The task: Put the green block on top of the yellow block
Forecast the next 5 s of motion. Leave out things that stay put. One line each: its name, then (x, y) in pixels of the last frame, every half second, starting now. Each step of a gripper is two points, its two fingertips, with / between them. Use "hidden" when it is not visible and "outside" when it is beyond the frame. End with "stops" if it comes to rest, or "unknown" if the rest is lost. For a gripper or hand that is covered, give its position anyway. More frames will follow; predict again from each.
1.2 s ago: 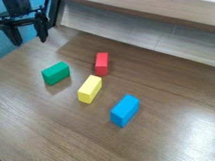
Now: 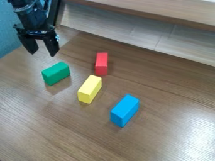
green block: (56, 73) (57, 74) (58, 74) (59, 75) (62, 72) (71, 65) (83, 68) (86, 73) (86, 75) (86, 79) (86, 81)
black robot gripper: (33, 54)/(53, 56) (41, 60)/(58, 63) (49, 65)/(63, 69) (55, 70)/(67, 75) (57, 67)/(69, 71) (66, 60)/(79, 64) (78, 62)/(91, 66) (81, 67)/(94, 72) (80, 69)/(93, 74) (79, 72)/(96, 77) (76, 68)/(96, 72)

